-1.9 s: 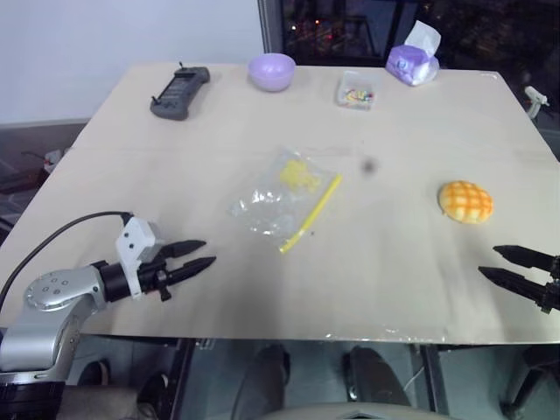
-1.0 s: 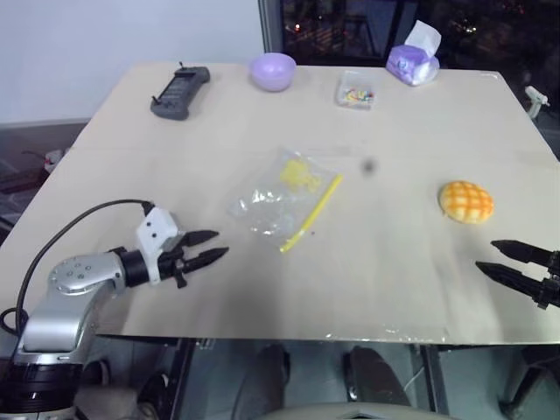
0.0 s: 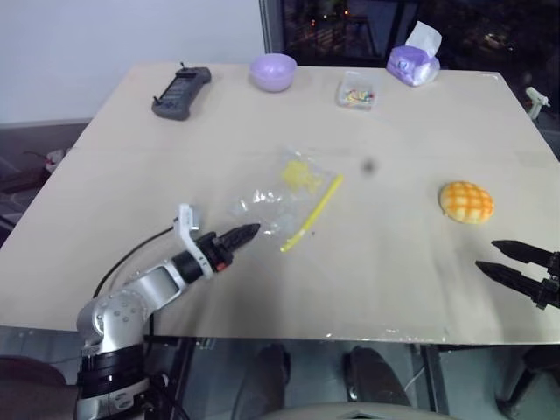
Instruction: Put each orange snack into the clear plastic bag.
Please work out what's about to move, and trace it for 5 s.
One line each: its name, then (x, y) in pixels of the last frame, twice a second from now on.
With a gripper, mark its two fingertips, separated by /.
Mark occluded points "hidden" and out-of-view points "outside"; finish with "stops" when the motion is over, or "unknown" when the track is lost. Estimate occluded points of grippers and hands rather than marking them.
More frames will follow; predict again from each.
clear plastic bag with yellow zipper: (285, 199) (291, 199) (302, 193) (312, 187) (320, 182) (320, 175) (320, 164) (330, 148) (329, 143) stops
left gripper: (257, 227)/(261, 224) (267, 230)/(270, 227) (286, 208)/(290, 205) (306, 186)/(309, 183) (312, 172)/(314, 170) (298, 166)/(300, 165) (280, 156)/(282, 154) (270, 123)/(292, 134) (315, 134)/(326, 165) (308, 136)/(322, 165) (311, 142)/(324, 165)
right gripper: (491, 242)/(475, 262) (491, 240)/(475, 260) (447, 215)/(430, 236) (404, 191)/(385, 213) (374, 165)/(358, 190) (365, 165)/(357, 179) (361, 155)/(360, 160) (365, 146)/(362, 150) (340, 142)/(338, 146) stops

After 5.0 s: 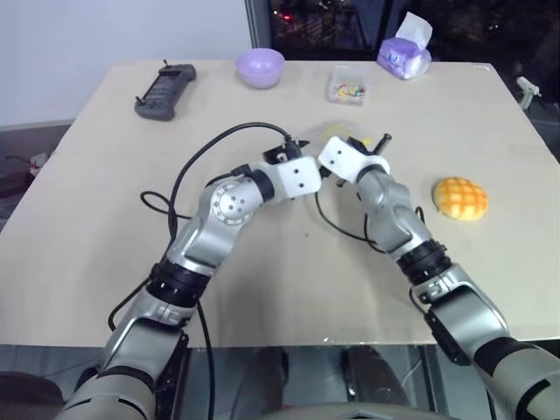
clear plastic bag with yellow zipper: (329, 143) (329, 143) (333, 146) (320, 158) (324, 161) (326, 164) (326, 168) (327, 171) (333, 172) (339, 171) (345, 170)
left gripper: (311, 142)/(324, 165) (318, 157)/(320, 160) (312, 158)/(313, 162) (306, 172)/(308, 177) (312, 171)/(313, 176) (315, 176)/(317, 180) (322, 181)/(323, 186) stops
right gripper: (341, 143)/(339, 147) (341, 143)/(339, 147) (371, 147)/(361, 157) (360, 152)/(358, 156) (331, 162)/(329, 165) (338, 168)/(336, 171) (346, 173)/(342, 178) (347, 163)/(336, 189) (375, 164)/(363, 197) (416, 182)/(410, 202) (456, 199)/(457, 207)

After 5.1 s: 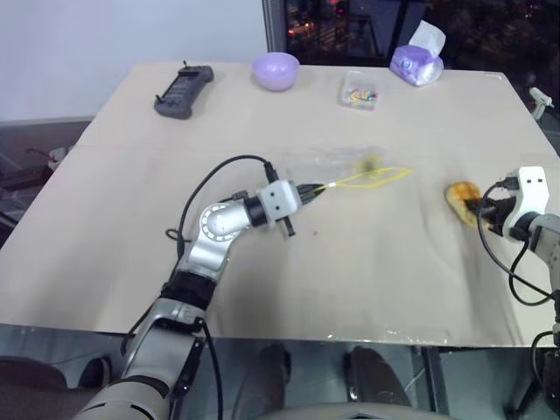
clear plastic bag with yellow zipper: (347, 170) (341, 171) (347, 171) (353, 173) (352, 177) (349, 180) (350, 184) (359, 188) (363, 192) (365, 192) (361, 189)
round orange bun: (469, 204) (413, 195) (421, 199) (401, 193) (385, 184) (374, 185) (365, 186) (380, 194) (374, 199) (374, 199) (377, 194)
left gripper: (325, 185)/(326, 188) (327, 185)/(328, 188) (328, 183)/(329, 187) (332, 185)/(333, 189) (338, 195)/(339, 199) (344, 197)/(344, 202) stops
right gripper: (465, 202)/(466, 208) (412, 190)/(409, 196) (423, 193)/(419, 199) (402, 187)/(398, 193) (384, 177)/(382, 182) (372, 176)/(369, 182) (361, 175)/(359, 182) (407, 179)/(395, 194) (454, 178)/(441, 202) (414, 192)/(408, 216) (411, 198)/(409, 203)

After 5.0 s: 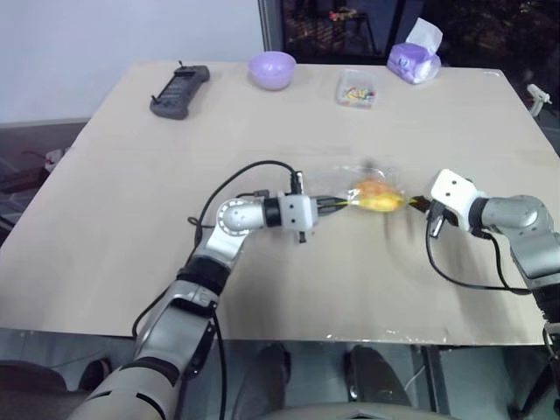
clear plastic bag with yellow zipper: (361, 189) (372, 157) (371, 171) (372, 173) (370, 174) (370, 174) (372, 174) (374, 174) (375, 173) (372, 173) (356, 164)
round orange bun: (377, 194) (386, 166) (378, 180) (379, 181) (377, 180) (377, 180) (379, 180) (382, 180) (382, 180) (382, 181) (368, 173)
left gripper: (347, 199)/(347, 205) (345, 128)/(346, 133) (341, 151)/(342, 157) (345, 152)/(346, 156) (341, 152)/(342, 157) (343, 153)/(344, 158) (350, 153)/(351, 158) (354, 150)/(354, 157) (354, 147)/(353, 153) (348, 146)/(347, 152) (325, 143)/(325, 148)
right gripper: (411, 198)/(409, 203) (432, 134)/(430, 140) (403, 139)/(393, 168) (351, 142)/(345, 168) (346, 146)/(344, 156) (348, 151)/(346, 157) (356, 154)/(355, 161) (362, 155)/(361, 162) (367, 151)/(364, 158) (370, 153)/(368, 158) (377, 137)/(369, 158)

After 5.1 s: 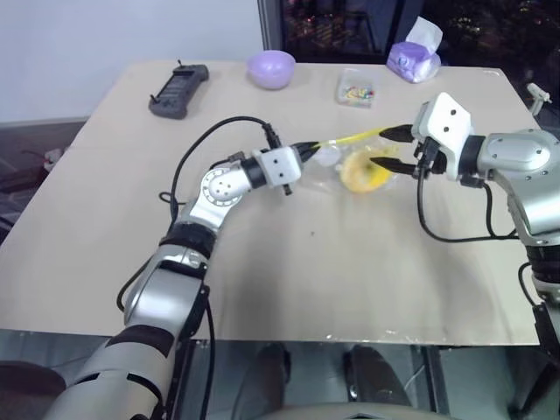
clear plastic bag with yellow zipper: (352, 162) (359, 173) (359, 171) (359, 171) (357, 169) (355, 166) (353, 163) (353, 168) (355, 173) stops
left gripper: (319, 142)/(319, 147) (331, 152)/(331, 157) (332, 150)/(332, 156) (331, 151)/(332, 156) (330, 149)/(330, 154) (328, 145)/(327, 151) (326, 142)/(325, 148) (328, 150)/(327, 156) (331, 158)/(330, 164) stops
right gripper: (378, 133)/(369, 158) (347, 137)/(339, 164) (340, 147)/(339, 154) (340, 148)/(339, 155) (343, 145)/(340, 156) (345, 142)/(342, 158) (348, 139)/(344, 159) (344, 134)/(339, 155) (345, 150)/(342, 171) (349, 156)/(347, 176) (349, 158)/(347, 174)

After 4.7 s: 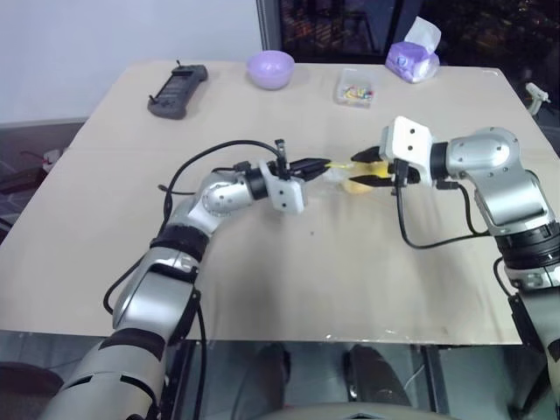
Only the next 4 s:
clear plastic bag with yellow zipper: (355, 175) (355, 175) (354, 175) (354, 173) (350, 169) (344, 163) (342, 143) (337, 163) (334, 195)
round orange bun: (363, 174) (363, 175) (363, 175) (363, 174) (358, 173) (350, 172) (344, 154) (344, 165) (347, 186)
left gripper: (332, 160)/(331, 166) (332, 161)/(331, 167) (333, 162)/(332, 169) (330, 154)/(329, 160) (323, 139)/(323, 145) (316, 123)/(315, 130) (310, 97)/(309, 104) (308, 157)/(308, 163) (306, 210)/(309, 232)
right gripper: (350, 158)/(348, 178) (348, 157)/(346, 172) (347, 158)/(346, 168) (349, 156)/(348, 163) (361, 149)/(360, 156) (379, 142)/(377, 148) (391, 119)/(388, 125) (386, 155)/(384, 161) (385, 200)/(384, 213)

